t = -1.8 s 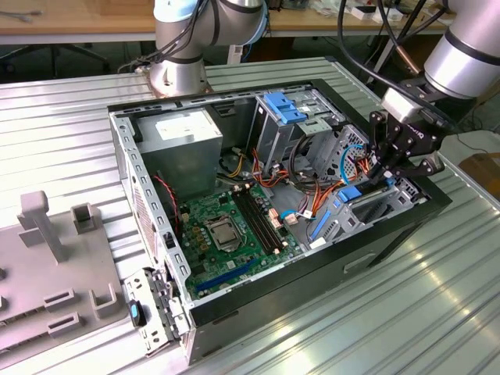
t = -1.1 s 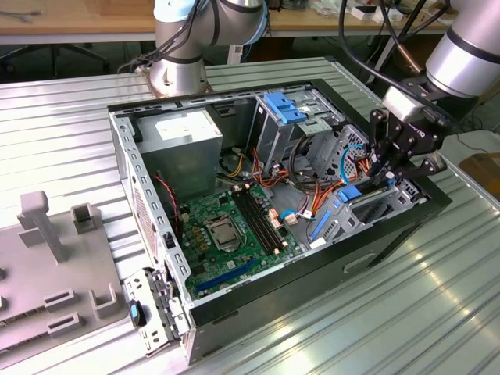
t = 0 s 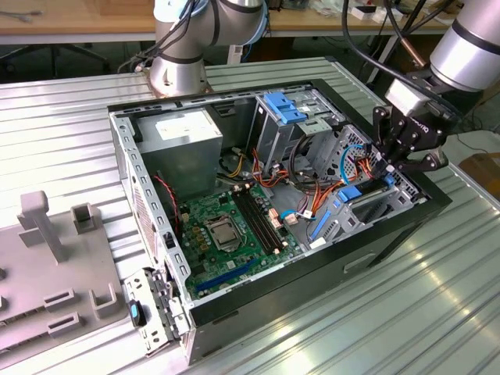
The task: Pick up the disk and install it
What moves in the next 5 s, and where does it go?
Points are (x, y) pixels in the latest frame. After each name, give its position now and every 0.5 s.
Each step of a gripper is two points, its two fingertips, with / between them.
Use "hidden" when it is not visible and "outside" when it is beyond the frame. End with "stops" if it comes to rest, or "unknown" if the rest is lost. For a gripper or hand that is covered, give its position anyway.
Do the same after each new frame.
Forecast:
gripper: (381, 172)/(381, 173) (380, 172)/(381, 172) (380, 172)/(380, 172) (380, 171)/(380, 171) (388, 160)/(388, 160) (393, 154)/(394, 154) (394, 153)/(394, 153) (391, 150)/(391, 150) (392, 149)/(392, 149) (392, 149)/(392, 149) (387, 150)/(387, 150)

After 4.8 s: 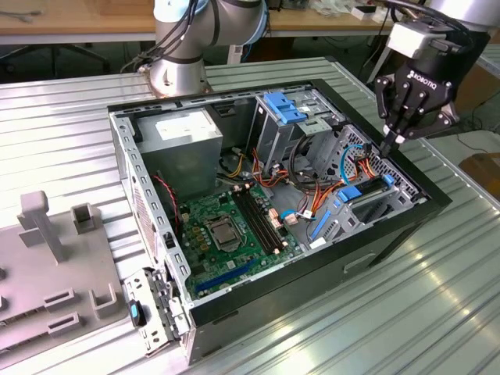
gripper: (389, 150)/(389, 150) (383, 147)/(383, 147) (376, 140)/(376, 141) (376, 141)/(376, 141) (374, 139)/(378, 142) (370, 135)/(380, 143) (365, 132)/(380, 142) (366, 134)/(381, 142) (362, 132)/(377, 140) (367, 136)/(383, 143) (365, 138)/(380, 144)

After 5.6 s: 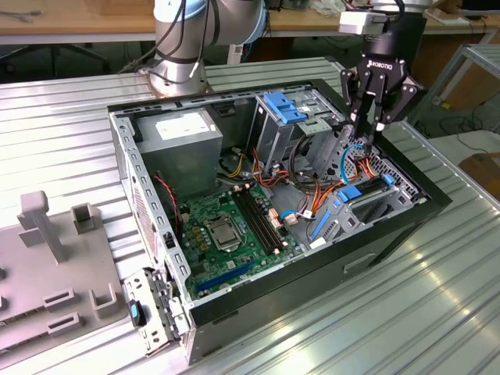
gripper: (361, 137)/(375, 143) (364, 141)/(380, 146) (364, 141)/(379, 146) (363, 141)/(379, 147) (365, 143)/(376, 146) (365, 143)/(376, 147) (367, 145)/(377, 148) (368, 147)/(379, 150) (367, 150)/(378, 153) stops

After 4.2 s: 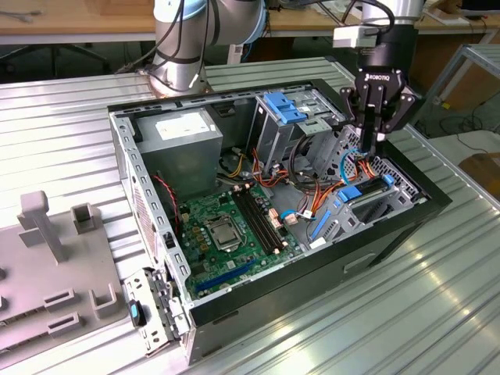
gripper: (367, 150)/(378, 154) (370, 152)/(375, 153) (371, 152)/(374, 153) (373, 154)/(376, 155) (369, 157)/(372, 158) (372, 163)/(375, 164) (369, 166)/(372, 168) (365, 165)/(368, 167) (366, 166)/(369, 168) (370, 171)/(373, 173) (369, 171)/(372, 173)

